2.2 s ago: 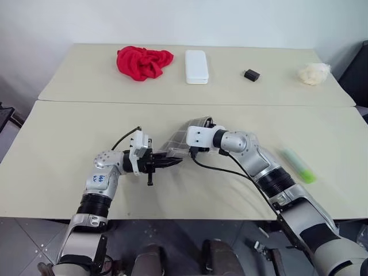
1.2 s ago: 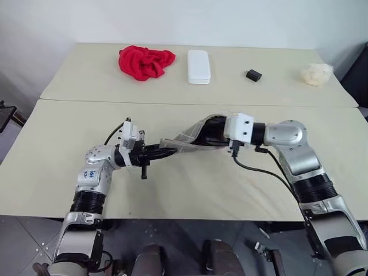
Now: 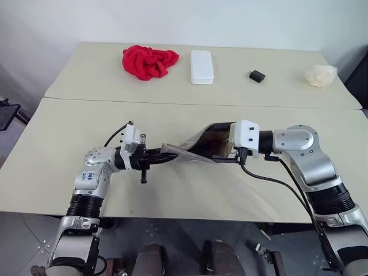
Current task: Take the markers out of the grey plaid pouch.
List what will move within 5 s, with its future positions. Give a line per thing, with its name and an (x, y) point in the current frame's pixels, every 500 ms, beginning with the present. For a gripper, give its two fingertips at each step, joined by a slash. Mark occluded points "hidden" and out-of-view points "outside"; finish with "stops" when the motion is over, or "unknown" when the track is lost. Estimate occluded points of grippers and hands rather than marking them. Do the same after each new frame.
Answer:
grey plaid pouch: (200, 145) (198, 144) (198, 143) (197, 143) (194, 142) (191, 139) (191, 137) (200, 137) (199, 141) (205, 158) (210, 159)
left gripper: (178, 155)/(177, 153) (180, 156)/(178, 154) (184, 159)/(183, 157) (186, 159)/(184, 157) (186, 159)/(184, 157) (186, 160)/(184, 157) (187, 160)/(185, 158) (182, 154)/(180, 152) (181, 159)/(179, 156) (184, 170)/(182, 167) (187, 164)/(186, 160)
right gripper: (199, 155)/(204, 130) (192, 151)/(200, 132) (188, 155)/(193, 143) (184, 156)/(188, 147) (179, 155)/(183, 147) (177, 153)/(180, 146) (177, 150)/(178, 146) (197, 144)/(197, 141) (202, 143)/(203, 135) (203, 162)/(209, 129) (214, 158)/(214, 123)

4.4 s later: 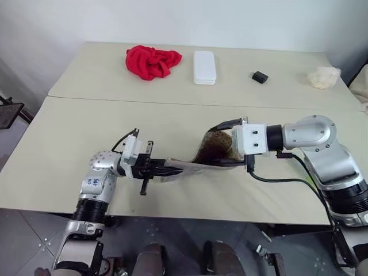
grey plaid pouch: (204, 158) (209, 159) (214, 159) (216, 154) (220, 158) (221, 160) (218, 159) (212, 156) (206, 155) (199, 148) (194, 139)
left gripper: (183, 171)/(182, 168) (187, 165)/(185, 162) (189, 160)/(187, 156) (190, 158)/(189, 155) (192, 160)/(191, 157) (193, 165)/(192, 162) (193, 164)/(192, 160) (192, 162)/(190, 158) (189, 164)/(188, 160) (186, 161)/(185, 157) (183, 157)/(182, 153)
right gripper: (201, 162)/(208, 131) (212, 159)/(213, 124) (223, 162)/(219, 123) (227, 162)/(224, 141) (233, 173)/(224, 156) (221, 159)/(221, 156) (200, 162)/(200, 159) (192, 159)/(192, 156) (186, 158)/(187, 154) (178, 154)/(181, 147) (173, 148)/(180, 135)

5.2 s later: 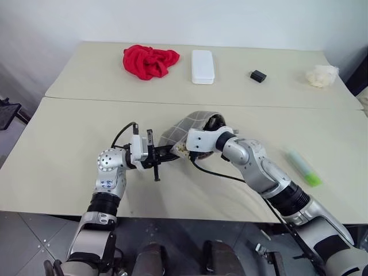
grey plaid pouch: (191, 136) (192, 129) (207, 136) (207, 142) (208, 153) (211, 160) (210, 158) (212, 162) (212, 165) (213, 167) (211, 167)
left gripper: (182, 156)/(181, 152) (181, 152)/(181, 148) (188, 147)/(186, 143) (183, 145)/(181, 142) (184, 158)/(182, 154) (188, 170)/(187, 166) (191, 170)/(189, 166) (194, 167)/(192, 164) (193, 171)/(191, 168) (192, 174)/(190, 171) (191, 175)/(189, 172)
right gripper: (171, 146)/(182, 129) (174, 143)/(189, 121) (189, 145)/(200, 126) (199, 140)/(199, 136) (203, 151)/(205, 145) (202, 163)/(206, 153) (193, 164)/(198, 154) (198, 167)/(200, 160) (195, 171)/(196, 165) (191, 174)/(192, 169) (192, 174)/(192, 169)

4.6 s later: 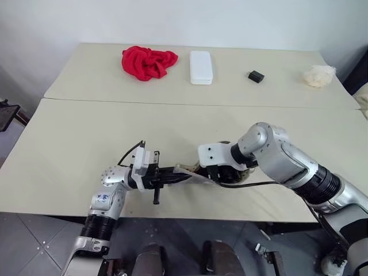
grey plaid pouch: (212, 167) (210, 167) (209, 166) (209, 162) (211, 152) (214, 139) (223, 140) (214, 139) (201, 144) (201, 146) (195, 138)
black marker with red cap: hidden hidden hidden hidden (217, 154) (242, 119) (262, 101) (248, 89) (248, 87) (284, 122) (292, 178)
left gripper: (193, 175)/(190, 172) (191, 175)/(189, 172) (190, 174)/(188, 172) (188, 173)/(186, 170) (187, 171)/(184, 168) (188, 157)/(186, 154) (191, 149)/(188, 146) (186, 147)/(183, 144) (178, 149)/(176, 146) (176, 150)/(174, 148) (171, 145)/(169, 142)
right gripper: (191, 175)/(191, 170) (192, 174)/(192, 169) (193, 173)/(192, 169) (199, 168)/(198, 164) (211, 157)/(210, 152) (237, 124)/(237, 115) (257, 99)/(255, 95) (248, 82)/(245, 81) (249, 79)/(246, 81) (279, 117)/(279, 118) (276, 170)/(284, 160)

